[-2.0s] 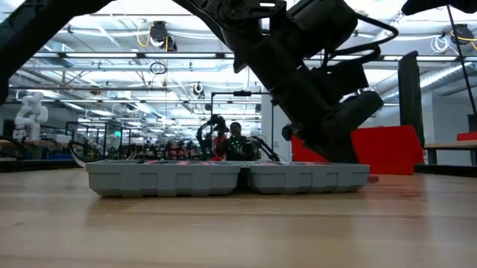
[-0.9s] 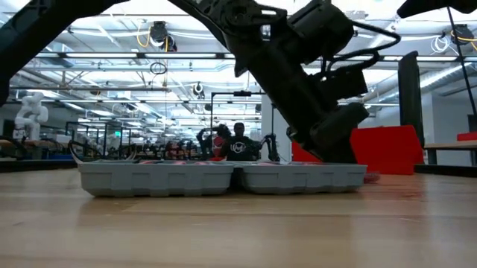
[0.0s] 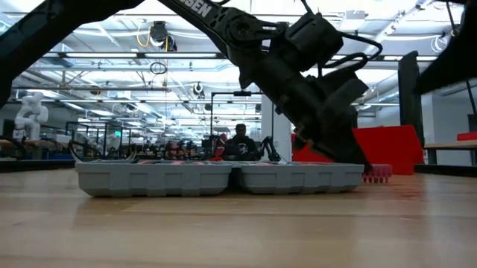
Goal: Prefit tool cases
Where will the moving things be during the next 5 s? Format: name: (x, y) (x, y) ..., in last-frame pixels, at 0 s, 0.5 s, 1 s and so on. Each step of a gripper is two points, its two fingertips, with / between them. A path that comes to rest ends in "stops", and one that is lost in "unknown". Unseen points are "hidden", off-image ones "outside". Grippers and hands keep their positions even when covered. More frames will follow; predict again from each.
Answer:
red bit holder: (376, 173) (373, 167) (395, 145) (409, 177) (409, 177) (412, 178) (423, 180) (434, 181) (432, 181) (420, 181) (409, 180)
robot's left gripper: (363, 170)/(365, 170) (364, 160)/(366, 159) (364, 90)/(364, 89) (320, 3)/(320, 3) (273, 66)/(273, 66) (267, 88)/(267, 88) (262, 92)/(262, 92) stops
robot's right gripper: (419, 81)/(416, 90) (422, 98)/(421, 107) (444, 76)/(438, 91) (427, 70)/(424, 84) (462, 158)/(474, 155) (380, 159)/(381, 159) (392, 176)/(392, 176) (434, 134)/(434, 134) outside outside (438, 184)/(438, 184)

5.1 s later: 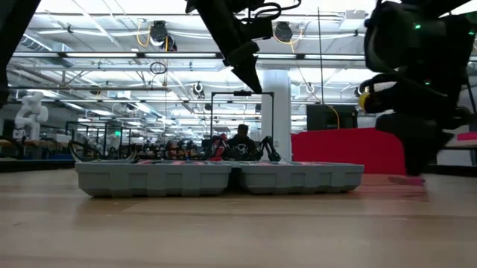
red bit holder: (407, 180) (406, 180) (405, 179) (405, 179) (403, 179) (399, 179) hidden (297, 160) hidden hidden hidden
robot's left gripper: (259, 90)/(259, 90) (246, 77)/(246, 77) (212, 29)/(213, 30) (205, 45)/(206, 46) stops
robot's right gripper: (416, 179)/(416, 179) (394, 167)/(394, 167) (395, 113)/(398, 116) (400, 171)/(418, 173) (403, 194)/(414, 194) (374, 150)/(376, 150) (310, 108)/(310, 108) (284, 168)/(296, 169) (283, 166)/(297, 167) (292, 166)/(306, 166) (298, 187)/(307, 186)

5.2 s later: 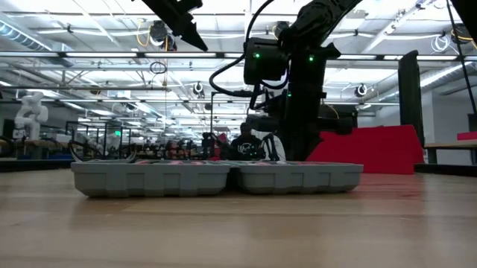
robot's left gripper: (205, 49)/(206, 49) (208, 56)/(208, 56) (208, 56)/(209, 56) (208, 55)/(209, 56) (208, 56)/(208, 56) (208, 56)/(208, 56) (208, 56)/(208, 56) (209, 59)/(209, 59) (211, 67)/(211, 68) (211, 67)/(211, 68) (203, 68)/(204, 69)
robot's right gripper: (300, 186)/(301, 185) (291, 169)/(293, 168) (284, 166)/(296, 164) (297, 183)/(311, 178) (303, 186)/(305, 186) (291, 158)/(301, 156) (290, 166)/(306, 162) (303, 190)/(318, 187) (306, 193)/(312, 192) (303, 166)/(310, 166) (290, 135)/(299, 138)

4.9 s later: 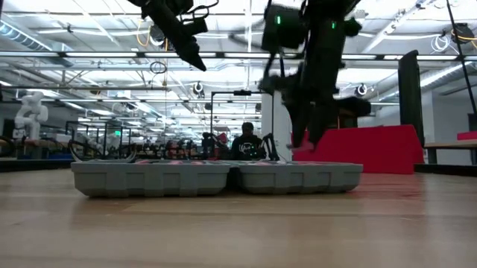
grey plastic tool case: (217, 179) (217, 179) (217, 179) (217, 179) (216, 179) (216, 179) (217, 179) (221, 178) (227, 178) (234, 177) (240, 177)
red bit holder: (302, 147) (285, 125) (283, 144) (281, 153) (280, 160) (279, 151) (282, 162) (284, 162) (285, 162) (287, 159) (291, 148)
robot's left gripper: (204, 68)/(205, 69) (201, 69)/(201, 69) (202, 92)/(202, 91) (203, 101)/(203, 100) (203, 101)/(203, 100) (203, 101)/(202, 100) (203, 101)/(202, 100) (203, 101)/(202, 100) (203, 101)/(202, 100) (203, 101)/(202, 100) (192, 125)/(190, 121)
robot's right gripper: (299, 150)/(308, 152) (278, 127)/(290, 131) (279, 151)/(291, 153) (274, 156)/(285, 158) (273, 165)/(285, 167) (273, 152)/(285, 154) (276, 169)/(288, 170) (278, 169)/(290, 170) (278, 169)/(289, 169) (283, 153)/(293, 153) (286, 150)/(295, 150)

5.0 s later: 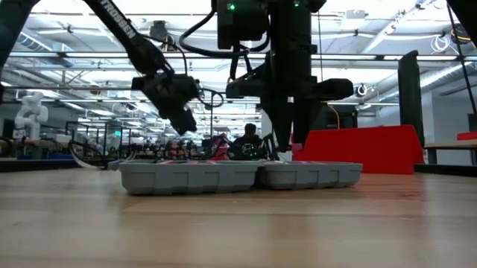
red bit holder: (291, 147) (295, 150) (293, 151) (287, 152) (287, 155) (288, 159) stops
robot's left gripper: (193, 128)/(191, 125) (197, 154)/(194, 153) (196, 132)/(196, 132) (194, 146)/(194, 146) (191, 165)/(191, 165) (192, 169)/(192, 169) stops
robot's right gripper: (287, 151)/(296, 150) (298, 153)/(307, 151) (290, 154)/(299, 153) (285, 154)/(294, 153) (284, 163)/(293, 161) (281, 164)/(296, 162) (281, 154)/(297, 152) (299, 138)/(299, 138) (299, 158)/(299, 158) (294, 158)/(294, 158) (287, 151)/(287, 151)

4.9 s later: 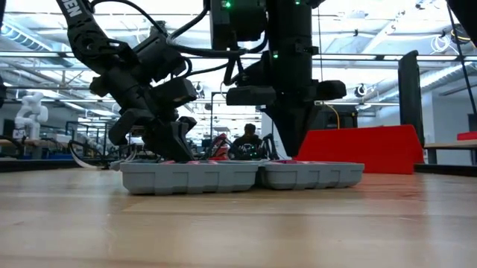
robot's right gripper: (292, 155)/(292, 155) (275, 153)/(275, 153) (272, 163)/(272, 163) (273, 157)/(273, 157) (291, 150)/(291, 150) (292, 161)/(292, 161) (291, 168)/(291, 168) (294, 174)/(294, 174) (273, 145)/(273, 145) (276, 178)/(276, 178) (273, 146)/(273, 146)

